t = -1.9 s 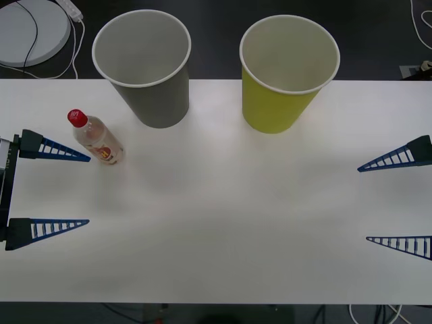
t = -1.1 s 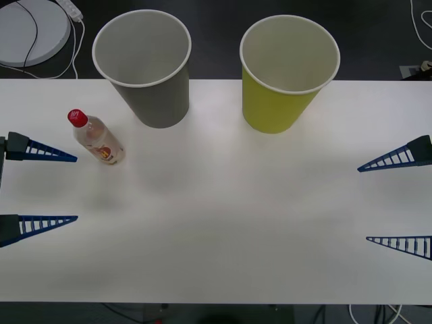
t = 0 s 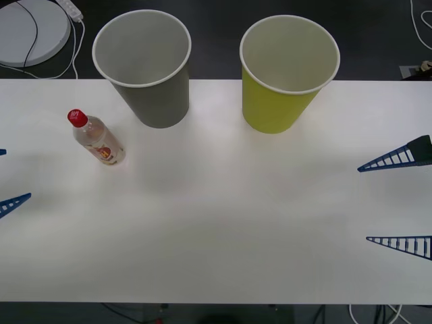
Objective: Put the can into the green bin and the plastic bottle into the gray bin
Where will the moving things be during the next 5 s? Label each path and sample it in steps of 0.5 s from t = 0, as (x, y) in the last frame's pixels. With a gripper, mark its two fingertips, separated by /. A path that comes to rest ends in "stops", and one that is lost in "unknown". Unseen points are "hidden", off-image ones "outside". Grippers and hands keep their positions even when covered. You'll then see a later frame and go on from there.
robot's left gripper: (29, 195)/(7, 154) (22, 191)/outside (38, 191)/(7, 158) (56, 186)/(25, 155) (71, 177)/(40, 148) (86, 167)/(56, 139) (96, 157)/(64, 131) (108, 148)/(77, 125) (120, 144)/(89, 121) (126, 138)/(95, 116) (126, 136)/(95, 115)

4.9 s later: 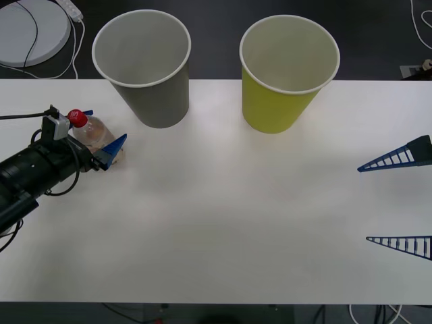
plastic bottle with red cap: (98, 138) (97, 134) (97, 133) (91, 131) (80, 131) (65, 131) (41, 123) (15, 108) (3, 85) (10, 59) (23, 35)
robot's left gripper: (126, 137)/(95, 115) (116, 130)/(105, 123) (114, 129)/(106, 124) (109, 125)/(101, 120) (99, 128)/(92, 122) (88, 128)/(80, 122) (66, 125)/(59, 118) (41, 111)/(35, 103) (24, 94)/(18, 85) (34, 70)/(29, 61) (45, 42)/(41, 33)

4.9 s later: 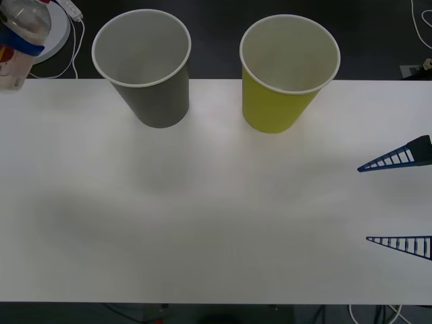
plastic bottle with red cap: (19, 39) (35, 22) (55, 11) (82, 8) (109, 5) (135, 17) (140, 68) (151, 72) (158, 75) stops
robot's left gripper: (45, 49)/(40, 40) (58, 30)/(54, 20) (81, 12)/(77, 2) outside outside (154, 1)/outside (158, 7)/outside (157, 9)/outside (132, 33)/outside (93, 63)/(83, 26) (74, 101)/(70, 61)

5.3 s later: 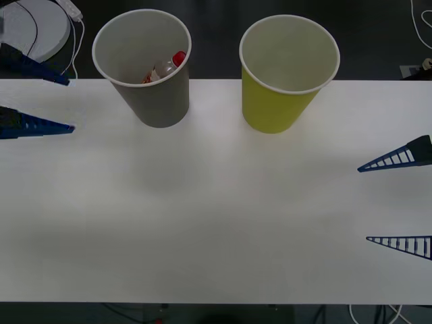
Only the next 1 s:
robot's left gripper: (72, 126)/(68, 84) (63, 173)/(65, 124) (47, 211)/(54, 154)

